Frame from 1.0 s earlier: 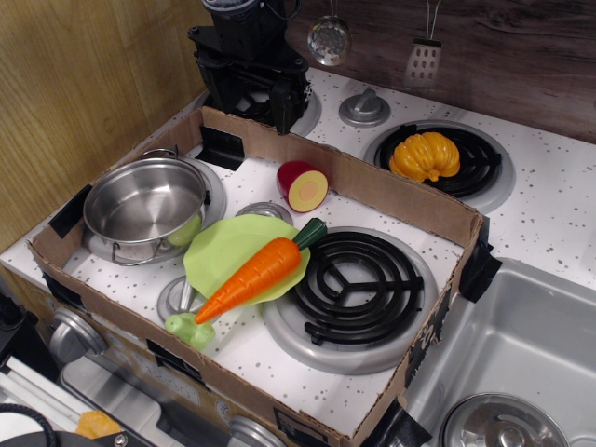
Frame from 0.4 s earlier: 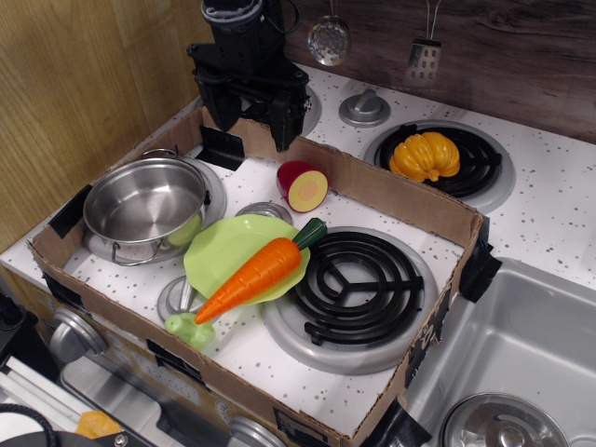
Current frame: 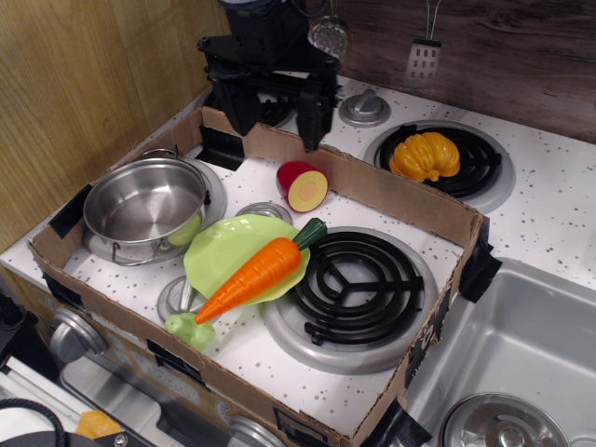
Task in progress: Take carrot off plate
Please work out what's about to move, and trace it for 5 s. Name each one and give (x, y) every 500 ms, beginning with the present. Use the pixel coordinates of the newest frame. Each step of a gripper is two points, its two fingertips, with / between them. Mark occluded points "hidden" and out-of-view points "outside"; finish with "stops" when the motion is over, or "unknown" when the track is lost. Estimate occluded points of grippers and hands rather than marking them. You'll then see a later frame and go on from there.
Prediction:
orange toy carrot: (261, 271) (261, 271) (261, 271) (258, 270) (264, 267) (259, 256) (283, 243) (340, 283) (370, 321) (369, 345) (378, 354)
black robot gripper: (243, 135)/(310, 152) (242, 199)/(307, 229) (245, 229)/(303, 264) (245, 247)/(292, 275) (251, 258)/(290, 281) (246, 247)/(287, 268) (267, 235)/(316, 252) (320, 273)/(371, 287) (346, 310)/(400, 322) (342, 327)/(405, 340) (317, 315)/(407, 341)

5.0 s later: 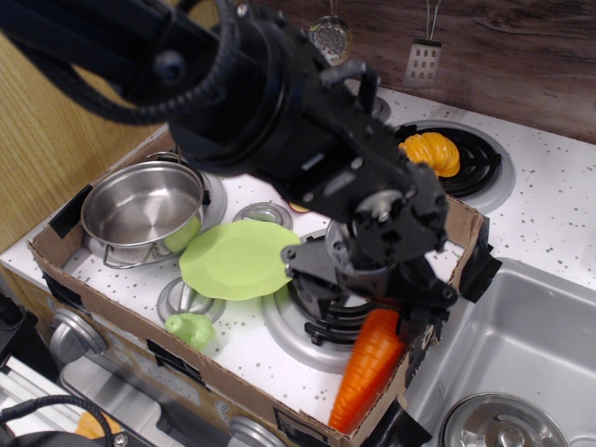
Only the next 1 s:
black robot gripper: (317, 315)/(407, 341) (336, 267)/(429, 293) (332, 255)/(424, 281)

